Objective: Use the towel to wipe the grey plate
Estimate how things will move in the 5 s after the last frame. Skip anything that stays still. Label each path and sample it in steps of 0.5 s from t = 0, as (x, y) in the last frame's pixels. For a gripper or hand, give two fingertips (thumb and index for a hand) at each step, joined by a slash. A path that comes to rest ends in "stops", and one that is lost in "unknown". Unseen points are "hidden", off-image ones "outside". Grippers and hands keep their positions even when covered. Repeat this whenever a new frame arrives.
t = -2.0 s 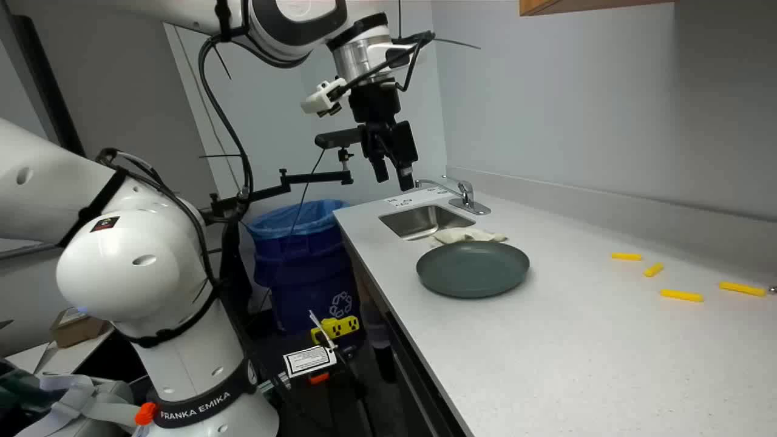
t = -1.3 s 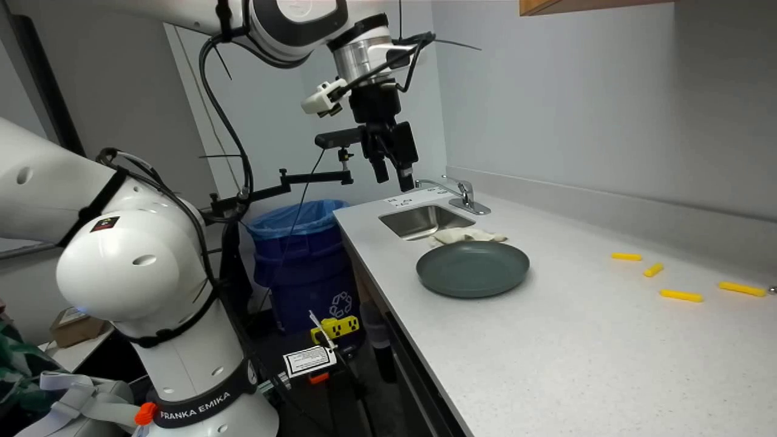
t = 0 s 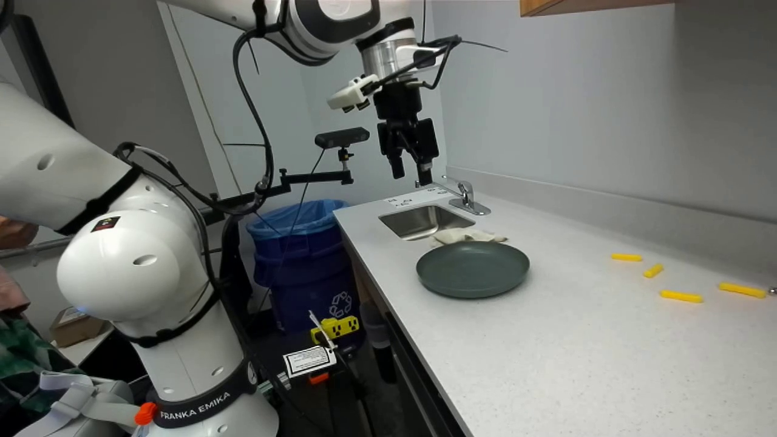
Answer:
operator's hand: (30, 214)/(46, 221) (64, 208)/(79, 214) (103, 202)/(119, 209) (73, 198)/(91, 207) (39, 254)/(70, 261) (88, 255)/(112, 263) (118, 265)/(137, 274) (134, 278)/(153, 287) (134, 282)/(153, 291) (126, 292)/(145, 300) (112, 285)/(132, 293)
gripper: (426, 183)/(401, 178) (431, 185)/(405, 179) (438, 182)/(409, 180) (449, 184)/(416, 186) (452, 186)/(419, 188) (469, 189)/(435, 194) (466, 194)/(433, 197) (466, 222)/(435, 222) (478, 231)/(447, 234) (480, 237)/(450, 239) (477, 241)/(453, 242)

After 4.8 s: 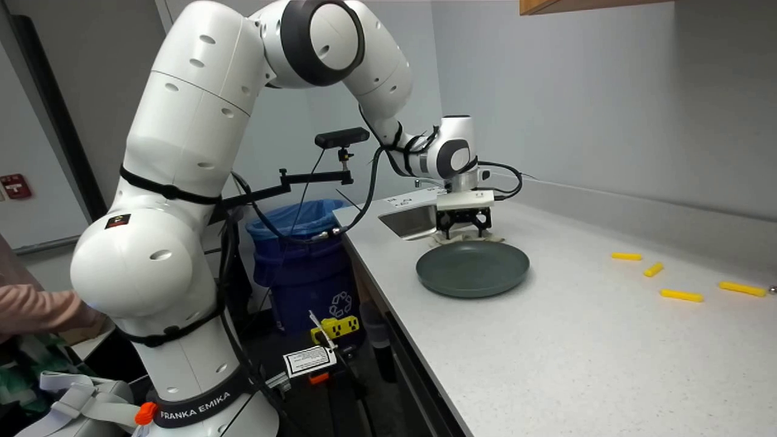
cream towel: (467, 237) (468, 231) (469, 226) (475, 212) (481, 197) (486, 216) (488, 243) (481, 247) (466, 245) (453, 252) (441, 260)
operator's hand: (121, 297)/(141, 306) (97, 266)/(119, 274) (73, 234)/(97, 243) (53, 247)/(79, 258) (32, 261)/(62, 273) (56, 283)/(84, 296) (92, 292)/(118, 302) (81, 277)/(105, 288) (24, 278)/(47, 293) (26, 299)/(50, 315) (32, 314)/(57, 331)
gripper: (479, 240)/(450, 242) (473, 236)/(459, 237) (472, 211)/(470, 211) (481, 172)/(479, 172) (480, 154)/(478, 154) (484, 191)/(482, 192) (487, 224)/(486, 224) (475, 224)/(473, 224) (449, 229)/(447, 228) (425, 231)/(423, 231) (425, 236)/(423, 236)

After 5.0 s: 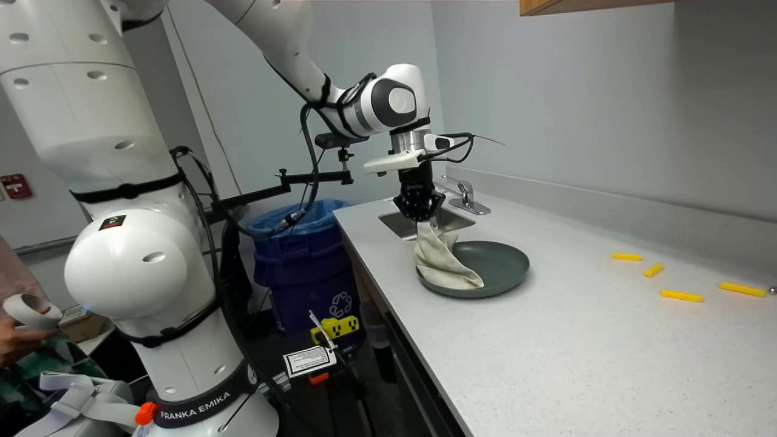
cream towel: (441, 260) (445, 259) (455, 254) (464, 244) (457, 241) (452, 239) (466, 237) (485, 238) (473, 249) (469, 248) (481, 249)
operator's hand: (32, 314)/(57, 331) (73, 308)/(102, 320) (78, 310)/(106, 318) (84, 307)/(114, 316) (74, 305)/(104, 314) (64, 280)/(94, 289) (63, 255)/(90, 265) (70, 283)/(97, 295) (70, 283)/(97, 295) (95, 283)/(119, 293) (63, 298)/(88, 312)
gripper: (425, 236)/(423, 236) (430, 234)/(429, 234) (449, 225)/(448, 225) (455, 218)/(454, 218) (449, 214)/(448, 213) (444, 217)/(443, 216) (453, 209)/(452, 209) (496, 216)/(495, 216) (467, 239)/(466, 239) (462, 229)/(461, 229) (492, 231)/(491, 230)

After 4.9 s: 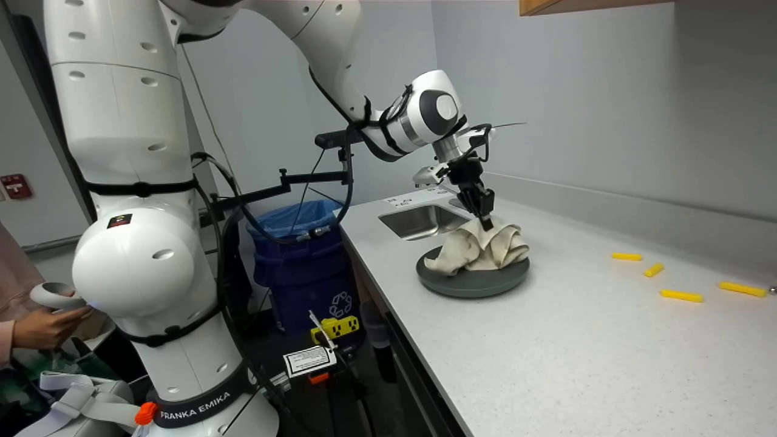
cream towel: (481, 248) (482, 259) (478, 258) (474, 257) (474, 246) (483, 209) (493, 173) (499, 167) (501, 198) (504, 229) (504, 231)
operator's hand: (66, 296)/(91, 310) (44, 312)/(68, 327) (53, 316)/(77, 329) (65, 319)/(89, 330) (77, 313)/(102, 322) (95, 279)/(118, 288) (112, 246)/(134, 254) (100, 226)/(126, 233) (55, 221)/(89, 228) (10, 216)/(52, 224) outside
gripper: (489, 228)/(488, 228) (491, 247)/(490, 247) (475, 249)/(474, 249) (475, 244)/(474, 244) (474, 242)/(473, 242) (491, 209)/(490, 208) (494, 129)/(493, 129) (495, 145)/(491, 144) (497, 156)/(483, 152) (487, 155)/(470, 155) (469, 150)/(452, 153)

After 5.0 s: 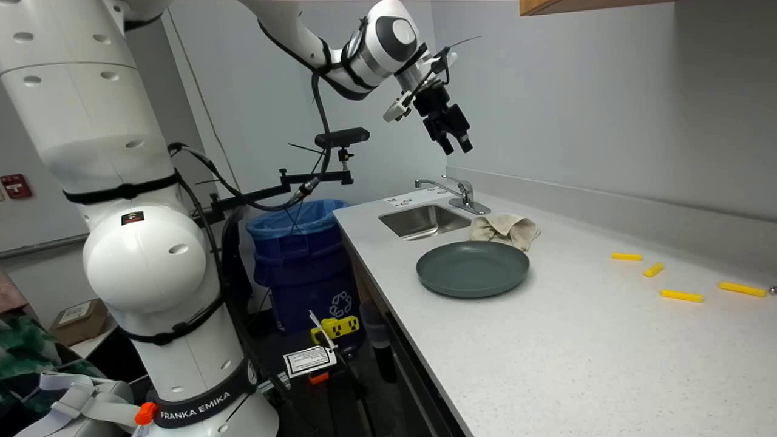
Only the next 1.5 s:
gripper: (469, 150)/(452, 153) (454, 145)/(438, 149) stops

